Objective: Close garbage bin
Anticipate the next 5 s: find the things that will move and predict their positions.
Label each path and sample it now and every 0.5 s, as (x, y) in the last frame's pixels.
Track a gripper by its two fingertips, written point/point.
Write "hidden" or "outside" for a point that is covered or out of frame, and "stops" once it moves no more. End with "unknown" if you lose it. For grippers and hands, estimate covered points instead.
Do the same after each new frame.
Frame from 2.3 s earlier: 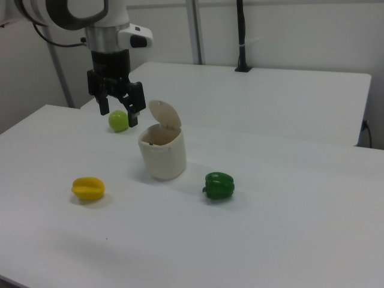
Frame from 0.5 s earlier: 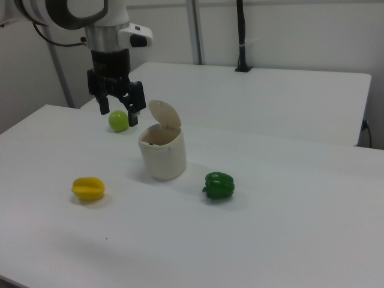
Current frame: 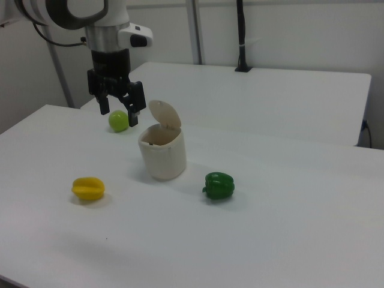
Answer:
gripper: (134, 125)/(108, 115) (135, 126)/(109, 116) (137, 124)/(130, 121) (141, 119)/(140, 119) (156, 86)/(155, 86) (173, 83)/(172, 83) (172, 92)/(171, 92) (170, 98)/(170, 98) (167, 110)/(167, 110) (165, 123)/(164, 123) (165, 135)/(165, 135)

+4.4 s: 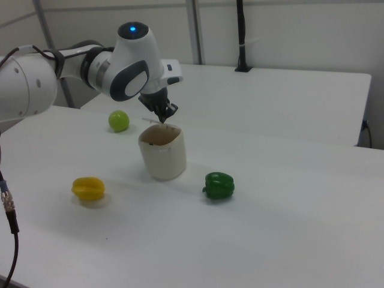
small white lidded garbage bin: (163, 151) (163, 151) (163, 152) (162, 152) (162, 152) (160, 154) (157, 157) stops
gripper: (165, 121)/(165, 121) (165, 135)/(165, 135) (165, 135)/(165, 135) (165, 136)/(165, 136) (165, 136)/(164, 136) (158, 137)/(158, 137) (154, 140)/(153, 140) (151, 144)/(151, 144) (153, 140)/(153, 140) (140, 124)/(137, 123) (142, 124)/(126, 119)

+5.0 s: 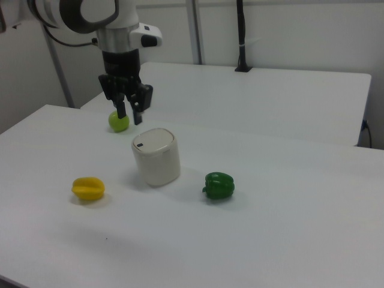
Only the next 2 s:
gripper: (140, 124)/(125, 119) (157, 130)/(130, 121) (160, 134)/(135, 125) (157, 136)/(135, 126) (163, 132)/(142, 122)

